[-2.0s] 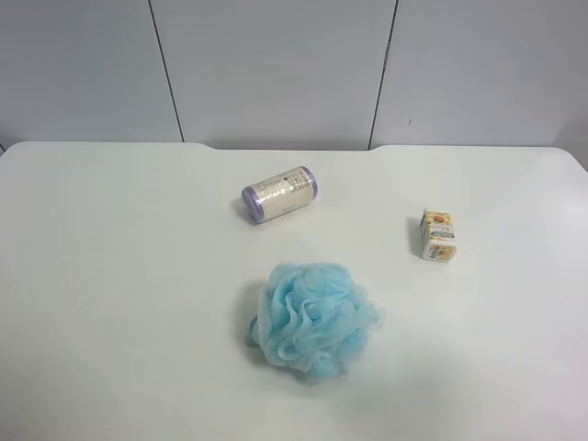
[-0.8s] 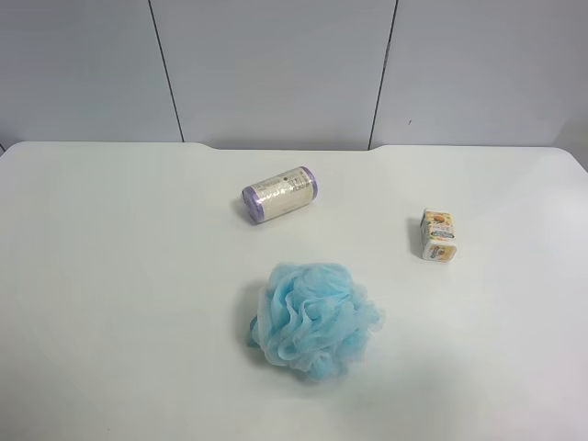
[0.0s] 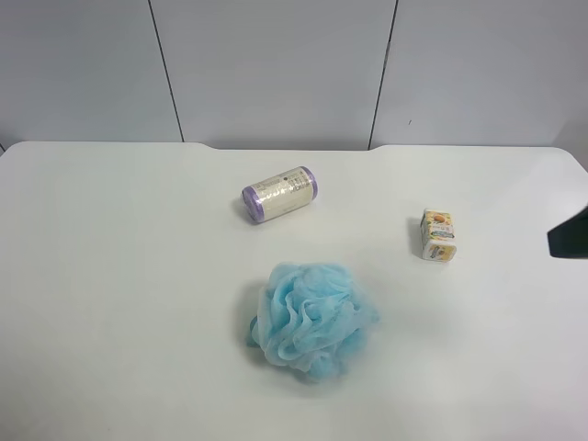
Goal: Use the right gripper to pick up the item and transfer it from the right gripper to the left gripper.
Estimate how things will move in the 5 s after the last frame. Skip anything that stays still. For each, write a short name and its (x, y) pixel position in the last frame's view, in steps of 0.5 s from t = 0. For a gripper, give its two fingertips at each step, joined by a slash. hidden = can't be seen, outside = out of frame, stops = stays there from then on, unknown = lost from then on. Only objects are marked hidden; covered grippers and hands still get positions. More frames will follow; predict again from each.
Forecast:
white and orange mint container: (438, 235) (438, 235) (438, 235) (438, 235) (439, 235) (440, 235) (439, 233) (423, 222) (403, 209) (372, 201) (308, 207)
right gripper: (548, 244)/(586, 266) (486, 230)/(544, 243) (424, 215)/(500, 220) (410, 242)/(480, 245) (414, 254)/(476, 254) (424, 253)/(463, 253) (426, 249)/(460, 249) (413, 239)/(444, 235) (396, 226)/(423, 218) (369, 219)/(393, 207) (310, 228)/(329, 213)

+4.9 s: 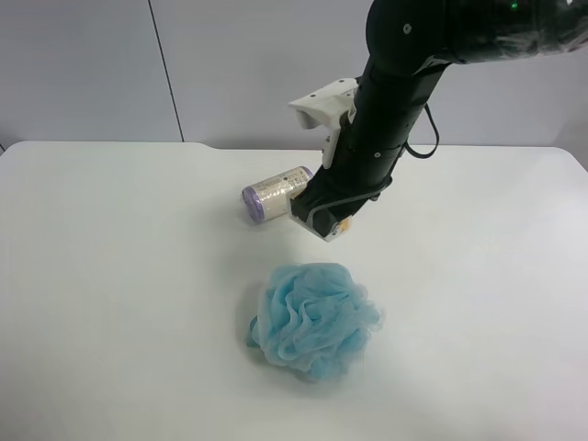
white and orange mint container: (320, 212) (271, 189) (225, 177) (189, 180) (166, 176) (140, 160) (115, 132) (102, 108) (91, 96) (65, 102) (53, 109)
left gripper: outside outside outside (15, 199)/(0, 287) (61, 143)/(32, 235) (92, 102)/(60, 201) (100, 69)/(78, 180) (91, 26)/(82, 151) (87, 16)/(82, 144) (88, 25)/(78, 142) (88, 56)/(68, 134)
right gripper: (320, 232)/(338, 217) (278, 212)/(300, 199) (238, 205)/(264, 191) (208, 211)/(237, 195) (187, 209)/(217, 192) (161, 195)/(193, 179) (134, 170)/(168, 156) (118, 147)/(153, 134) (105, 137)/(142, 126) (81, 146)/(119, 134) (69, 155)/(108, 143)

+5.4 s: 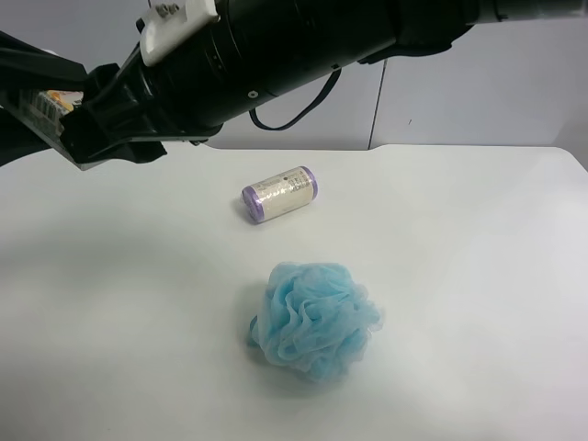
white and orange mint container: (53, 107) (57, 107) (63, 119) (71, 138) (71, 139) (72, 142) (72, 144) (73, 146) stops
left gripper: (86, 77)/(62, 130) (89, 75)/(63, 128) (92, 86)/(64, 138) (96, 107)/(64, 155) (96, 110)/(64, 156) (97, 112)/(65, 158) (97, 114)/(66, 160) (97, 116)/(66, 162) stops
right gripper: (68, 152)/(107, 141) (80, 170)/(136, 160) (164, 209)/(231, 188) (329, 279)/(390, 221) (474, 362)/(506, 241) outside outside outside outside outside outside

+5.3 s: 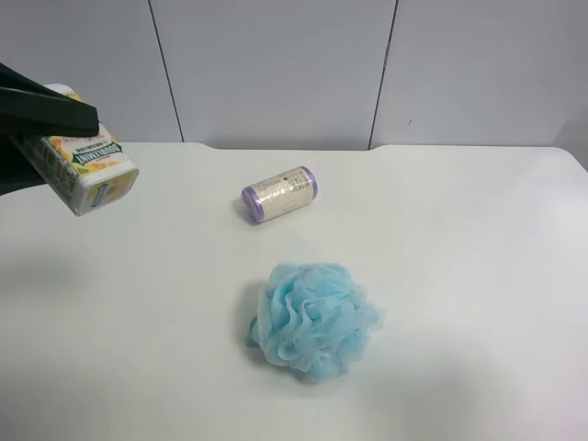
white and orange mint container: (73, 151) (76, 149) (94, 187) (96, 207) (109, 205) (126, 206) (123, 204) (123, 207) (130, 221) (135, 231) (135, 231)
left gripper: (98, 121)/(66, 165) (100, 123)/(70, 162) (117, 167)/(87, 193) (120, 197)/(88, 212) (132, 203)/(96, 209) (147, 205)/(110, 207) (143, 202)/(107, 205) (142, 200)/(104, 206) (153, 204)/(101, 213) (160, 205)/(98, 218) (157, 200)/(93, 214)

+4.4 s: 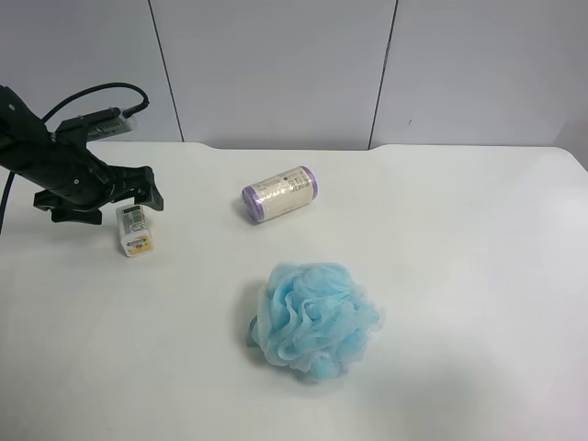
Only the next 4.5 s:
left gripper: (160, 207)/(99, 219) (159, 201)/(96, 216) (142, 196)/(75, 208) (121, 191)/(48, 199) (101, 185)/(22, 190) (26, 172)/(4, 180) outside outside outside outside

